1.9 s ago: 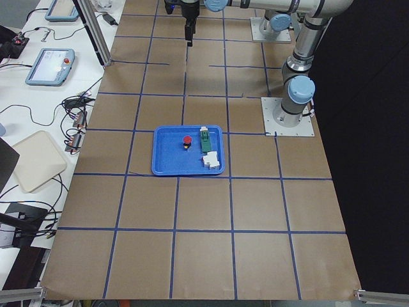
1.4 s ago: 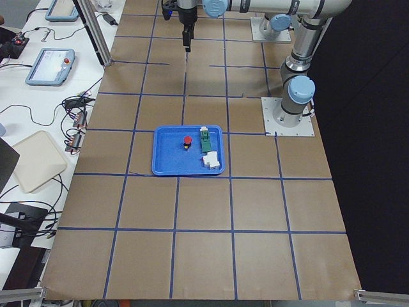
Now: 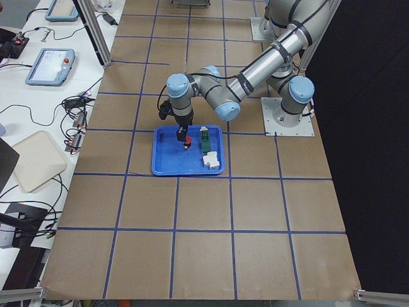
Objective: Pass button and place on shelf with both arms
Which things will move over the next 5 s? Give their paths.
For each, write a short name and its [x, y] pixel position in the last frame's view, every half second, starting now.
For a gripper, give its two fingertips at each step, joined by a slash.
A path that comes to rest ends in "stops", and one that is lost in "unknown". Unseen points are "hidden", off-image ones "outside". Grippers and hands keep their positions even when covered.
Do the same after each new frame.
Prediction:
red push button: [187, 142] [187, 142] [187, 142] [187, 135] [184, 106] [185, 60] hidden hidden hidden hidden hidden
robot's left gripper: [185, 141]/[191, 126] [184, 147]/[189, 132] [185, 147]/[189, 135] [186, 143]/[188, 136] [182, 111]/[184, 104] [184, 57]/[185, 49] [190, 18]/[190, 9] outside outside stops

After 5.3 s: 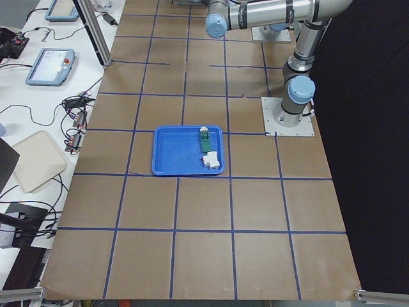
robot's left gripper: outside outside outside outside outside outside outside [177, 5]/outside [174, 30]/[170, 13] [182, 45]/[179, 31] [192, 51]/[192, 39]

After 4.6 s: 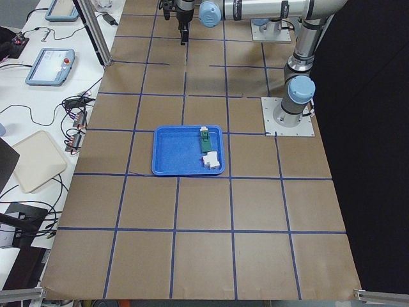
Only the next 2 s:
robot's left gripper: [183, 46]/[181, 33] [193, 51]/[193, 39] [198, 48]/[197, 35] stops

